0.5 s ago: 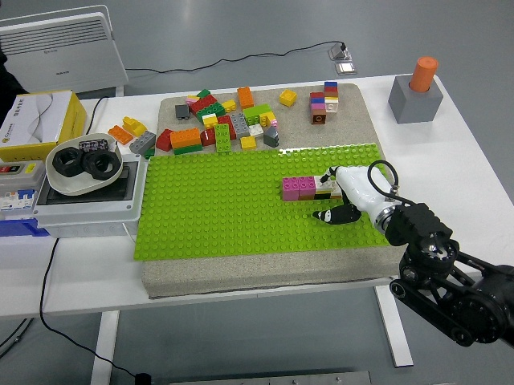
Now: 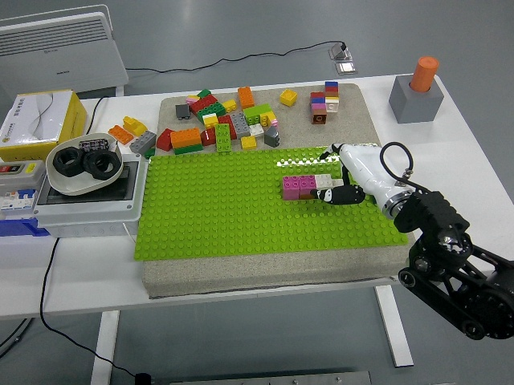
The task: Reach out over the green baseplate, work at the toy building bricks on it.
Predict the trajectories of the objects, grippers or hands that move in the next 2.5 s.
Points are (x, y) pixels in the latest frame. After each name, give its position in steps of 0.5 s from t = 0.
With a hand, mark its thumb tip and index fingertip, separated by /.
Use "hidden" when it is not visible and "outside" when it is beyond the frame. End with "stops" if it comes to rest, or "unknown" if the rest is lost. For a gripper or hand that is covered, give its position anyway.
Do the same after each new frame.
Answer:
white and black robot hand: (312, 192)/(320, 158) (347, 185)/(353, 157) (343, 178)/(347, 156) (365, 162)/(367, 143) (310, 209)/(310, 192) (286, 229)/(286, 217)

